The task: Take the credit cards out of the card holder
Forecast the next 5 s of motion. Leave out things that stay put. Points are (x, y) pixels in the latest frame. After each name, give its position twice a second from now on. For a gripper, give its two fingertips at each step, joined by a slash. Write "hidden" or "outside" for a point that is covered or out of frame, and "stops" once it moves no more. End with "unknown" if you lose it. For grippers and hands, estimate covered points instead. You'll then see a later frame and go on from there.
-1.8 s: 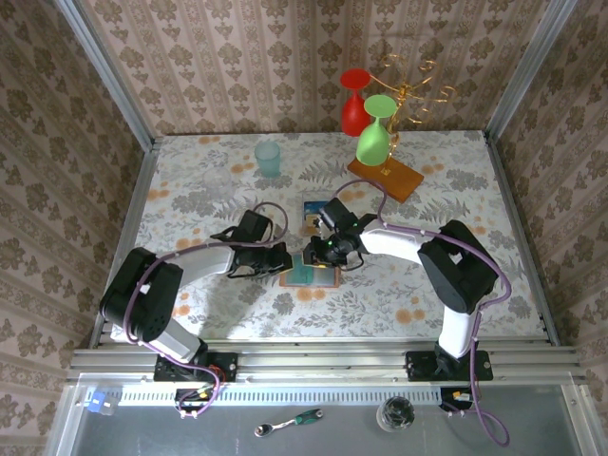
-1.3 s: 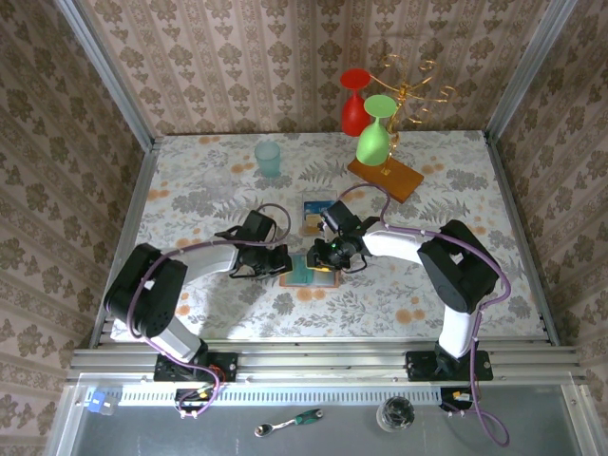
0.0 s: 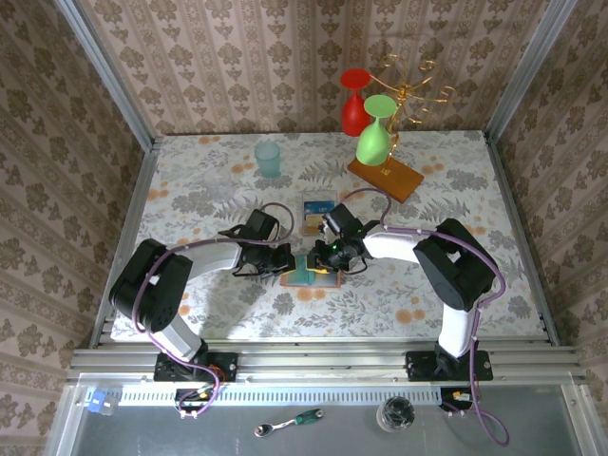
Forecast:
teal credit card: (305, 269) (310, 268) (314, 267) (320, 260) (325, 245) (329, 230) (325, 211) (322, 193) (322, 191) stops
robot's left gripper: (294, 268)/(294, 268) (294, 268)/(294, 268) (294, 268)/(294, 268) (293, 268)/(294, 268) (291, 265)/(292, 264) (286, 266)/(286, 266) (282, 266)/(283, 266) stops
robot's right gripper: (309, 267)/(314, 268) (312, 267)/(314, 268) (318, 263)/(320, 264) (324, 261)/(325, 261) (328, 247)/(329, 247) (333, 229)/(334, 228) (329, 208)/(329, 208) (325, 190)/(325, 189) (325, 189)/(325, 188) stops

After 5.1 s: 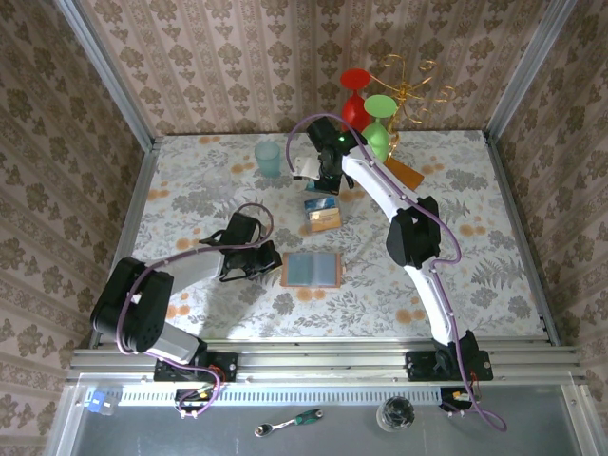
robot's right gripper: (324, 185)/(324, 184) (326, 192)/(326, 191) (324, 187)/(326, 181) (324, 192)/(327, 180) (324, 203)/(331, 181) (323, 197)/(329, 175) (322, 185)/(330, 162) (319, 174)/(328, 151) (320, 177)/(329, 155) (321, 186)/(329, 164) (318, 186)/(327, 163)

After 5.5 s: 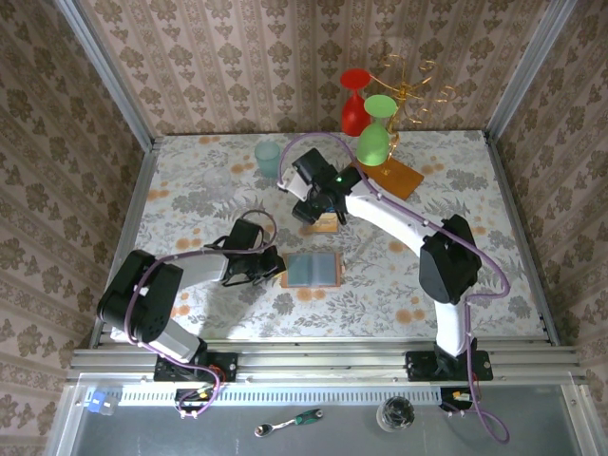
robot's left gripper: (285, 269)/(285, 269) (285, 271)/(285, 270) (282, 279)/(283, 278) (282, 279)/(282, 278) (281, 279)/(282, 278) (281, 279)/(281, 279) (279, 280)/(280, 280) (283, 267)/(286, 265) (295, 269)/(298, 267) (298, 267)/(301, 265) (303, 266)/(306, 264)
robot's right gripper: (302, 211)/(314, 191) (300, 239)/(313, 234) (294, 257)/(306, 257) (289, 264)/(302, 266) (290, 268)/(304, 271) (296, 269)/(310, 272) (300, 270)/(314, 273) (302, 269)/(314, 273) (303, 269)/(314, 272) (304, 269)/(315, 272) (310, 251)/(320, 255)

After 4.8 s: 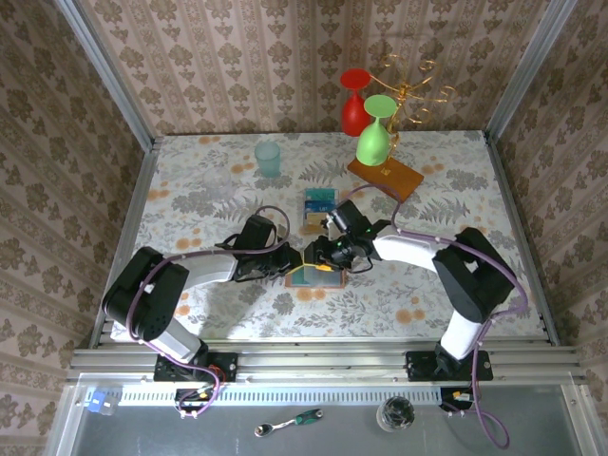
robot's left gripper: (300, 265)/(303, 263) (311, 264)/(314, 262) (321, 266)/(323, 264) (323, 263)/(326, 262) (324, 266)/(326, 264) (309, 250)/(311, 249) (295, 266)/(297, 265) (294, 269)/(296, 267) stops
robot's right gripper: (306, 262)/(316, 265) (321, 247)/(332, 251) (327, 248)/(338, 253) (328, 250)/(338, 255) (329, 252)/(339, 257) (319, 263)/(326, 266) (313, 273)/(318, 276) (315, 276)/(320, 277) (312, 270)/(317, 271) stops

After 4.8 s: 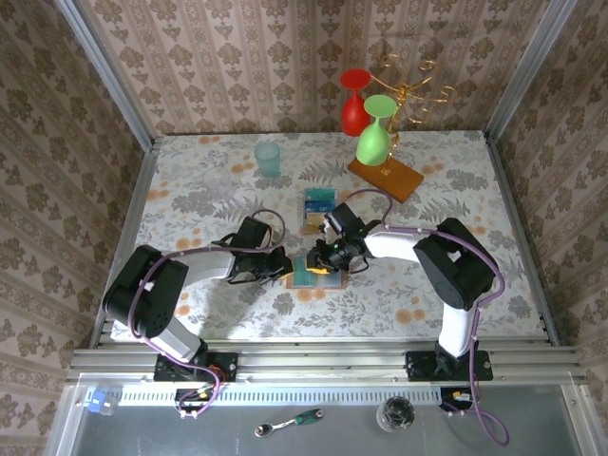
teal credit card: (305, 272) (306, 272) (308, 272) (308, 272) (308, 272) (308, 272) (308, 272) (307, 271) (309, 272) (315, 273) (320, 270)
robot's right gripper: (308, 267)/(313, 269) (311, 269)/(316, 271) (313, 268)/(319, 270) (313, 267)/(319, 268) (312, 267)/(319, 268) (312, 267)/(320, 269) (312, 268)/(319, 270) (311, 267)/(315, 268) (314, 268)/(316, 269) (321, 267)/(323, 268) (325, 267)/(325, 267)

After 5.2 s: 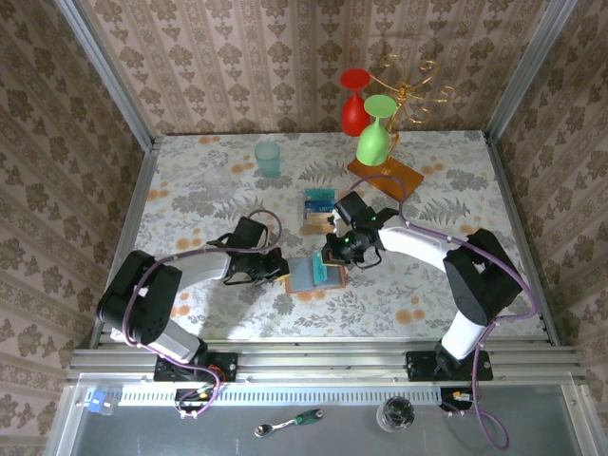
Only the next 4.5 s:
teal credit card: (321, 268) (326, 249) (331, 230) (326, 199) (323, 191) stops
robot's left gripper: (288, 273)/(289, 273) (286, 270)/(287, 270) (283, 268)/(284, 267) (279, 265)/(282, 263) (279, 263)/(282, 261) (279, 263)/(282, 261) (279, 263)/(282, 261) (265, 253)/(270, 251) (222, 242)/(244, 236) (192, 236)/(224, 229)
robot's right gripper: (324, 262)/(325, 262) (330, 244)/(331, 244) (335, 225)/(335, 225) (328, 196)/(328, 195) (327, 187)/(328, 187) (324, 186)/(324, 186) (324, 187)/(325, 183) (329, 201)/(335, 187) (341, 225)/(363, 202) (381, 219)/(413, 208)

